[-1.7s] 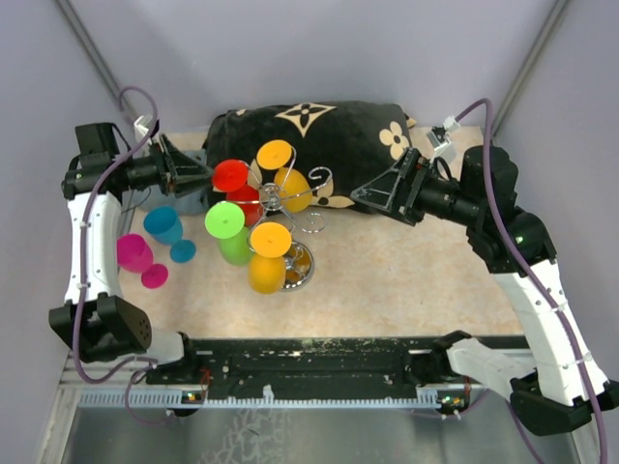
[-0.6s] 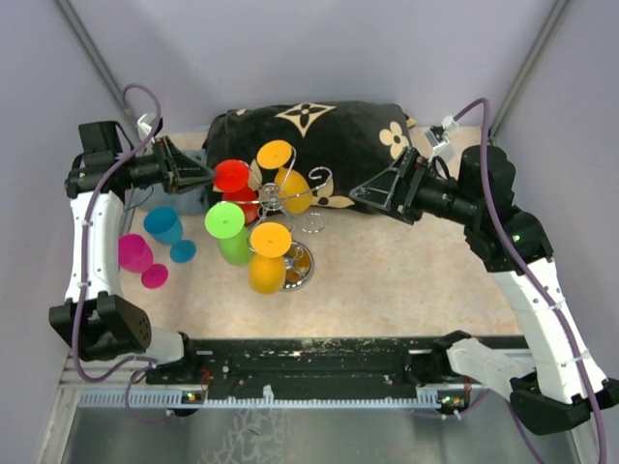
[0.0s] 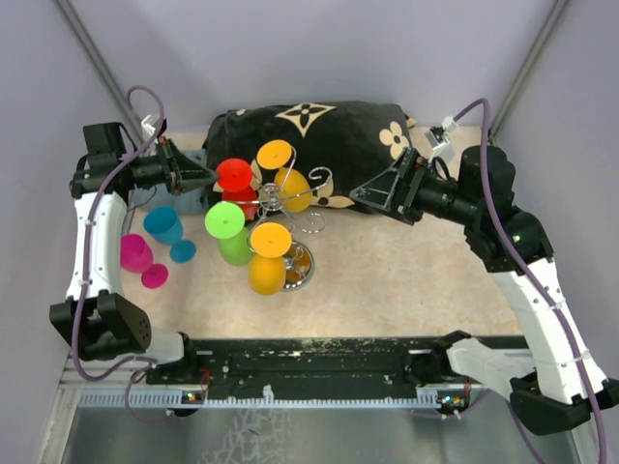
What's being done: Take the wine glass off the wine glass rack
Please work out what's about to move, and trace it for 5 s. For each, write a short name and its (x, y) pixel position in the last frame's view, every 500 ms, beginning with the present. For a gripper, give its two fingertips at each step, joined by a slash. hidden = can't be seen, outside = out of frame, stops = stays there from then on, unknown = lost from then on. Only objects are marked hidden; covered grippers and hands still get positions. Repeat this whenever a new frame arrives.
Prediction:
red wine glass: (239, 192) (237, 186) (237, 179) (241, 182) (245, 192) (233, 191) (203, 173) (221, 121) (272, 115) (299, 162) (305, 204)
robot's left gripper: (219, 176)/(219, 176) (216, 168)/(216, 168) (215, 160)/(215, 160) (223, 164)/(223, 164) (227, 176)/(227, 176) (213, 179)/(213, 179) (186, 171)/(186, 171) (180, 114)/(180, 114) (247, 128)/(247, 128) (270, 207)/(270, 207) (262, 246)/(262, 246)
robot's right gripper: (352, 193)/(369, 203) (353, 194)/(370, 204) (354, 193)/(370, 204) (354, 192)/(371, 203) (354, 192)/(371, 203) (354, 193)/(371, 203) (358, 197)/(374, 207) (355, 196)/(372, 207) (373, 141)/(394, 152) (374, 134)/(396, 144) (351, 162)/(365, 168)

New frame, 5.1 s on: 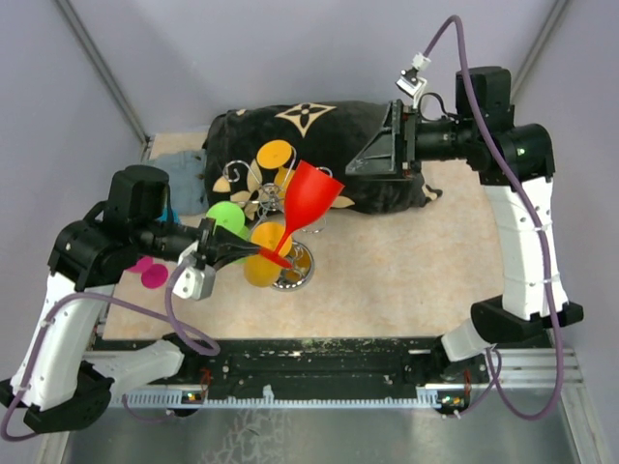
red wine glass: (306, 208) (311, 216) (315, 217) (331, 193) (438, 184) (481, 221) (488, 230) (491, 227) stops
robot's left gripper: (260, 250)/(260, 250) (263, 255)/(263, 255) (265, 252)/(265, 252) (262, 200)/(262, 236) (169, 31)/(222, 74) (130, 51)/(186, 84) (140, 69)/(192, 102) (144, 78)/(194, 110) (142, 80)/(192, 107) (161, 127)/(200, 138) (176, 162)/(200, 151)
robot's right gripper: (347, 170)/(359, 175) (340, 183)/(349, 184) (314, 204)/(323, 201) (319, 196)/(320, 195) (450, 142)/(451, 142) (478, 224)/(479, 224) (489, 215)/(489, 215) (479, 212)/(489, 218) (489, 172)/(512, 186) (488, 151)/(515, 166) (481, 146)/(508, 159)

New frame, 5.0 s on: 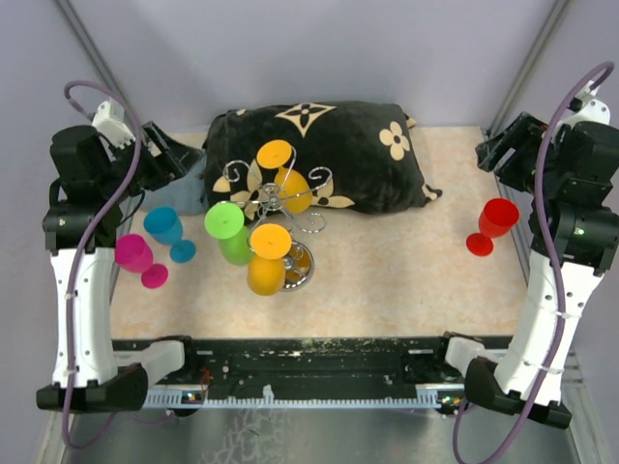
green wine glass: (230, 234) (230, 234) (230, 234) (230, 234) (227, 236) (227, 233) (224, 223) (222, 221) (219, 218) (223, 217) (230, 216)
robot's left gripper: (178, 163)/(200, 151) (197, 191)/(202, 176) (210, 213)/(211, 202) (212, 221)/(213, 213) (214, 224)/(214, 222) (213, 225)/(213, 225) (208, 211)/(208, 211) (206, 208)/(206, 208) (205, 209)/(205, 209) (203, 202)/(203, 202) (212, 205)/(212, 205)
robot's right gripper: (480, 146)/(507, 159) (471, 158)/(498, 170) (468, 160)/(495, 171) (465, 161)/(491, 173) stops

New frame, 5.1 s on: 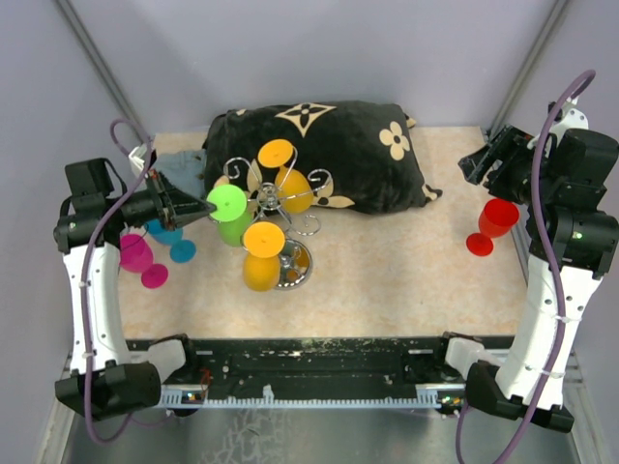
green wine glass: (231, 216) (234, 226) (218, 223) (188, 200) (158, 176) (176, 140) (203, 123) (215, 129) (226, 67) (306, 160) (318, 204)
robot's left gripper: (216, 207)/(216, 207) (222, 218)/(222, 218) (214, 229)/(214, 229) (199, 218)/(199, 218) (173, 205)/(173, 205) (173, 167)/(173, 167) (198, 191)/(198, 191) (200, 196)/(200, 196) (222, 112)/(222, 112) (264, 217)/(264, 217) (267, 234)/(267, 234)
robot's right gripper: (462, 161)/(488, 172) (463, 161)/(489, 173) (463, 161)/(489, 173) (461, 164)/(487, 175) (459, 164)/(485, 174) (453, 135)/(478, 146) (413, 88)/(426, 98) (345, 72)/(349, 83) (351, 85)/(358, 95) (382, 82)/(388, 93) (350, 163)/(349, 171)

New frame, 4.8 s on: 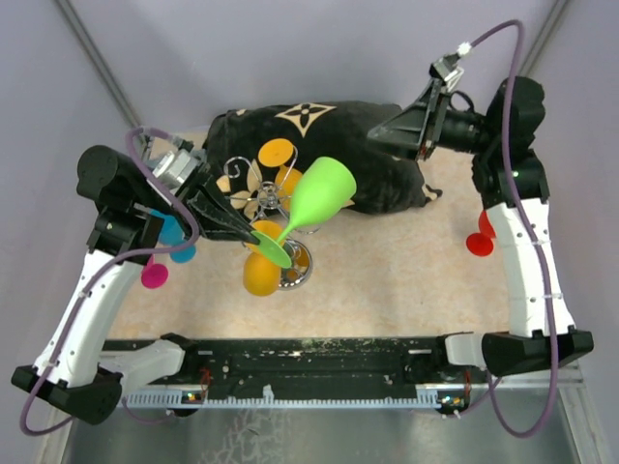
green wine glass: (311, 204) (331, 205) (369, 160) (432, 162) (450, 238) (456, 232) stops
robot's left gripper: (261, 238)/(261, 238) (275, 229)/(275, 229) (276, 146)/(279, 196) (207, 99)/(243, 129) (208, 120)/(242, 144) (207, 128)/(240, 152) (206, 140)/(238, 163) (200, 146)/(233, 166) (163, 113)/(196, 118) (167, 103)/(184, 96) (181, 119)/(190, 106)
robot's right gripper: (366, 134)/(366, 144) (337, 183)/(337, 186) (374, 148)/(373, 148) (432, 151)/(433, 152) (440, 228)/(441, 228) (441, 224)/(442, 224) (431, 217)/(451, 221) (446, 171)/(476, 179) (394, 194)/(419, 203) (337, 214)/(355, 225) (289, 233)/(301, 243)

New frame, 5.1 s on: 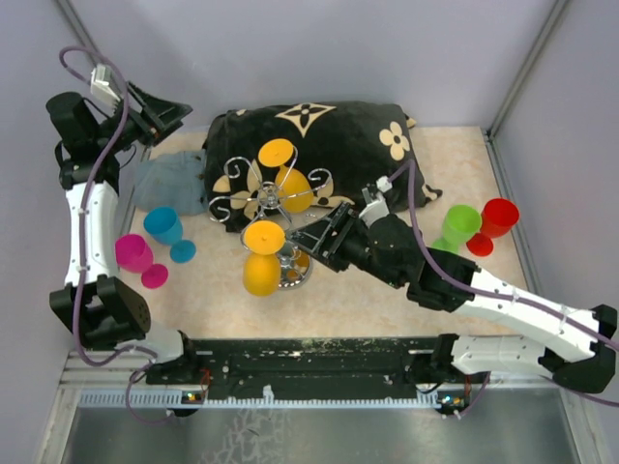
orange wine glass: (262, 259) (262, 258) (262, 257) (263, 255) (266, 250) (262, 248) (252, 250) (257, 245) (269, 240) (279, 246) (280, 262)
robot's right gripper: (288, 234)/(300, 243) (278, 235)/(286, 244) (276, 240)/(282, 247) (275, 243)/(276, 243) (274, 238)/(275, 238) (269, 240)/(269, 240) (259, 241)/(259, 241) (262, 237)/(263, 237) (272, 230)/(272, 230) (288, 229)/(288, 230) (282, 273)/(282, 274)

